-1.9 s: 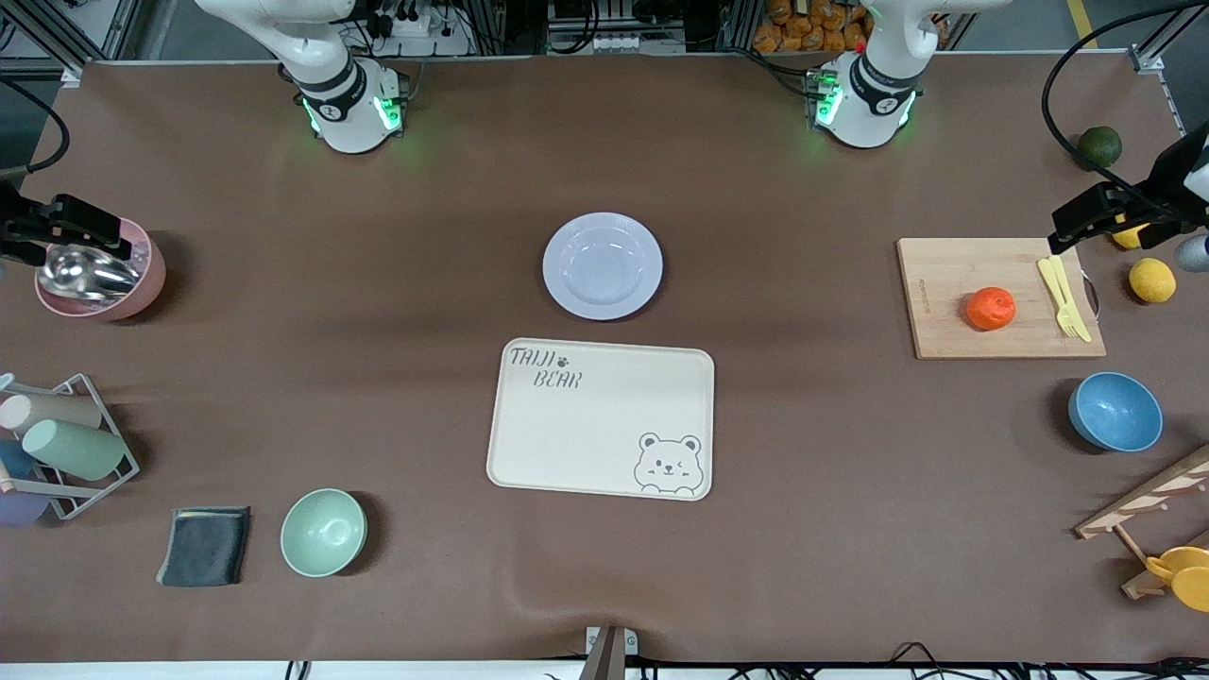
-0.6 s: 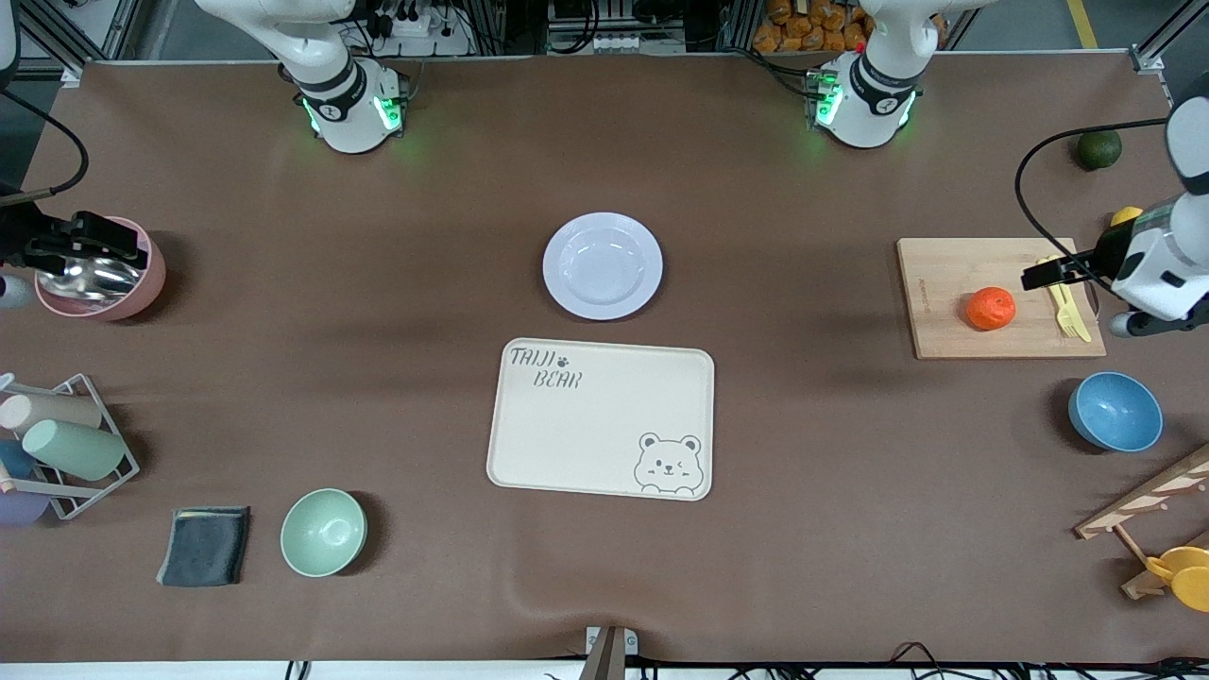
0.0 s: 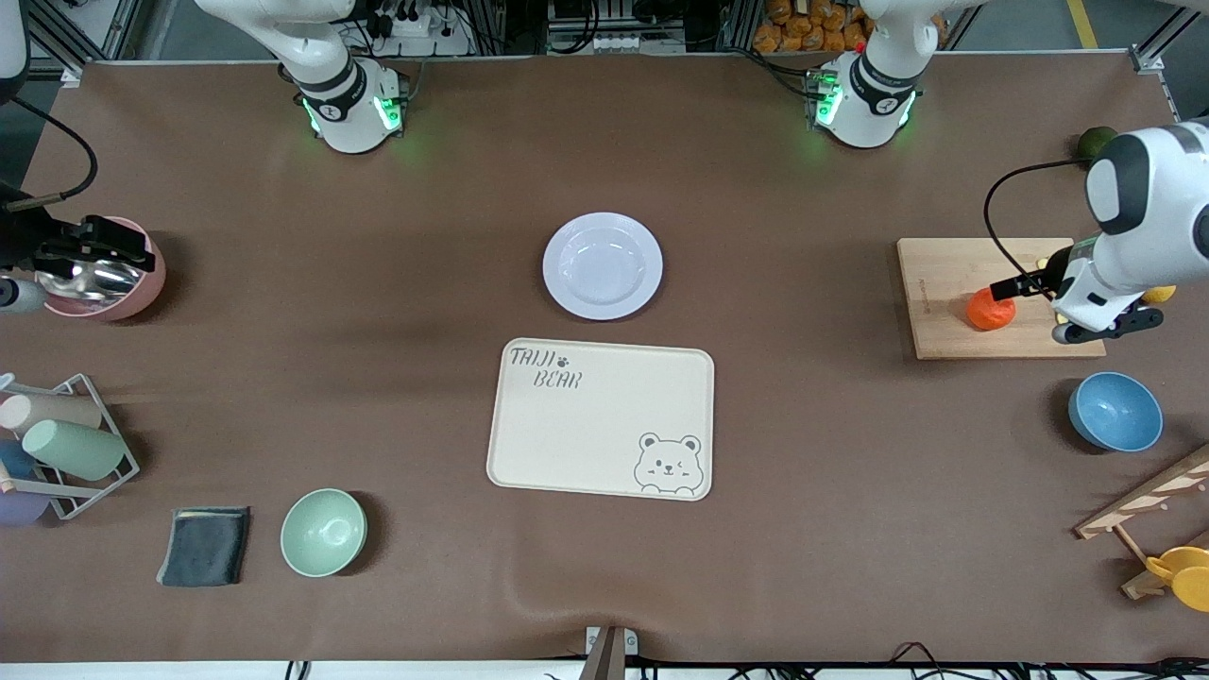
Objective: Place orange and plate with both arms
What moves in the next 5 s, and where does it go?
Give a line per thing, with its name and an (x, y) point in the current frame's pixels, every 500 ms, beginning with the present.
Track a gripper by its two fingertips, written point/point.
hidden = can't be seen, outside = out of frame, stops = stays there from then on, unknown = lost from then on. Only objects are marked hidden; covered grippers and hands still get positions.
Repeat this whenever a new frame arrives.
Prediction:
orange: (990, 308) (990, 308) (990, 308) (990, 308) (990, 308) (953, 325) (896, 334) (780, 304) hidden hidden hidden
robot's left gripper: (997, 295)/(1051, 282) (988, 306)/(1038, 293) (976, 310)/(1024, 299) (974, 310)/(1021, 299) (973, 311)/(1012, 302) (970, 321)/(1006, 315) (883, 337)/(923, 336) (743, 300)/(783, 291) (649, 284)/(684, 268) (599, 265)/(628, 245) (594, 272)/(622, 253)
robot's right gripper: (76, 271)/(150, 264) (83, 275)/(156, 268) (98, 278)/(168, 271) (154, 284)/(214, 276) (214, 293)/(257, 289) (268, 297)/(301, 297) (305, 301)/(329, 302) (344, 308)/(363, 308) (386, 309)/(403, 310) (422, 310)/(438, 304) (454, 309)/(471, 300)

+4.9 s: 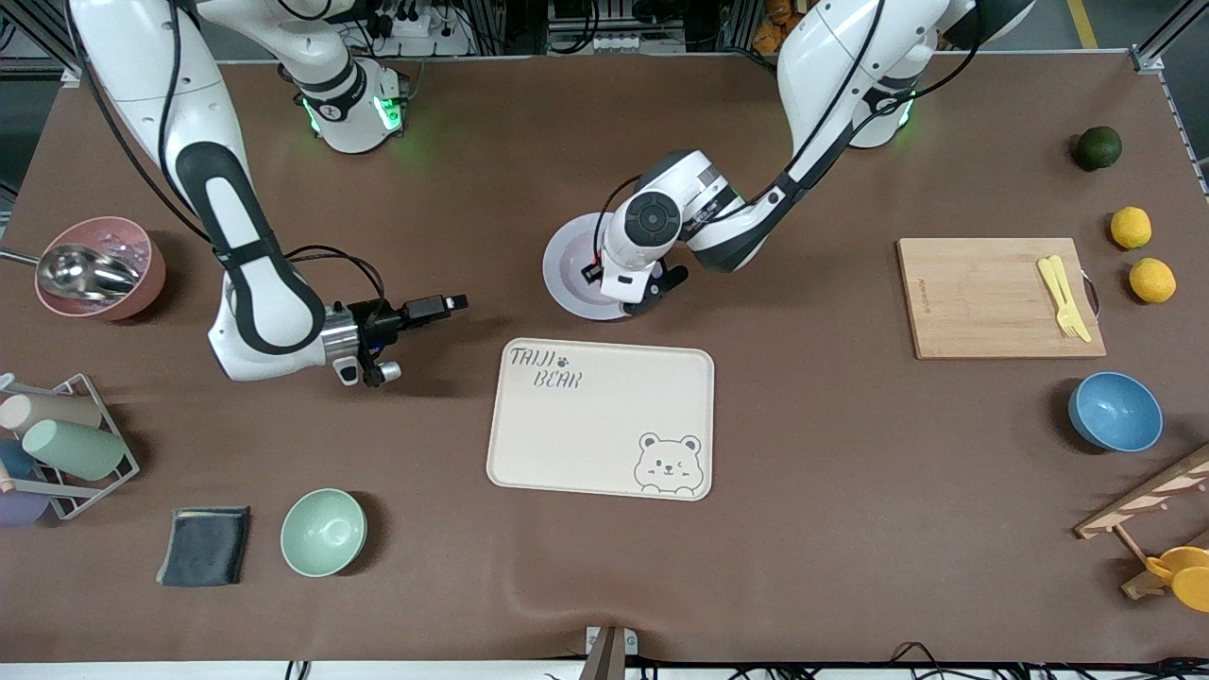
orange: hidden hidden hidden (608, 266) (608, 266) (608, 266) (616, 270) (629, 276) (642, 274) (628, 308) (608, 361)
white plate: (603, 266) (603, 266) (603, 266) (603, 266) (603, 266) (603, 266) (608, 266) (616, 266) (628, 262) (614, 294) (594, 345)
robot's left gripper: (596, 272)/(624, 253) (589, 276)/(623, 252) (589, 281)/(627, 253) (685, 303)/(732, 271) (791, 329)/(845, 302) (871, 328)/(933, 305) (1014, 294)/(1089, 281) (1035, 258)/(1111, 245) (1033, 253)/(1109, 241) (1029, 252)/(1105, 240) (1024, 250)/(1100, 238)
robot's right gripper: (452, 309)/(468, 300) (479, 304)/(495, 294) (506, 302)/(524, 292) (537, 291)/(555, 280) (536, 286)/(552, 278) (549, 280)/(563, 272) (566, 275)/(568, 274) (573, 273)/(575, 272) (589, 263)/(590, 263) (564, 301)/(564, 301) (543, 343)/(543, 342)

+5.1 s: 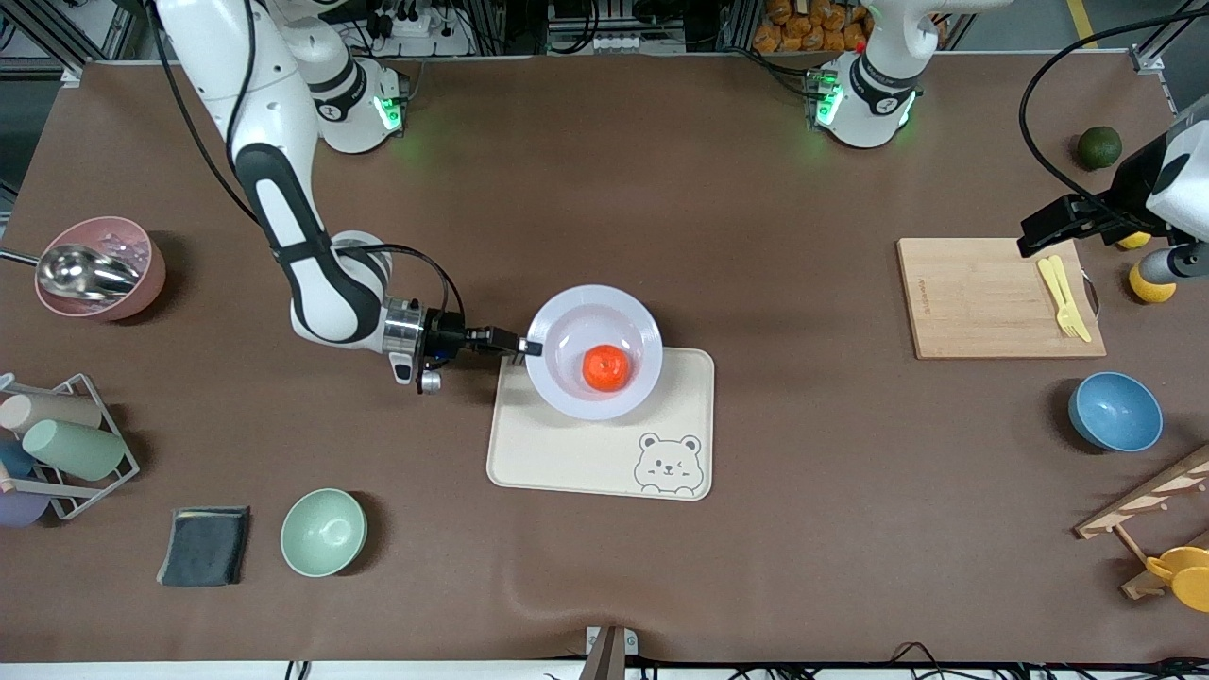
orange: (606, 368) (610, 415) (611, 425) stops
white plate: (593, 351) (600, 398) (602, 409) stops
robot's right gripper: (544, 349)/(544, 349) (551, 392)/(552, 392) (554, 406)/(555, 406) (553, 405)/(558, 405) (534, 410)/(549, 410) (526, 402)/(545, 406) (459, 385)/(487, 386) (318, 355)/(346, 350) (250, 334)/(284, 324) (208, 317)/(253, 308) (147, 293)/(210, 278)

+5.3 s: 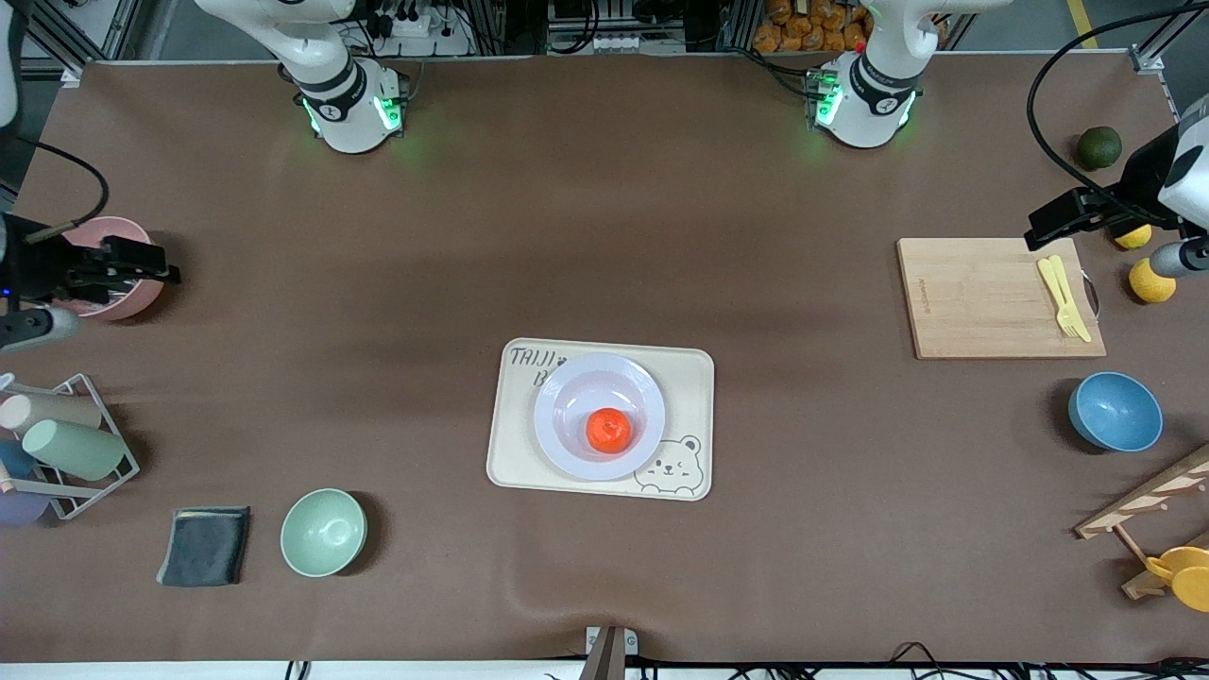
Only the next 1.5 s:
robot's right gripper: (112, 294)/(177, 277) (49, 244)/(124, 227) (27, 226)/(111, 214) (25, 233)/(110, 221)

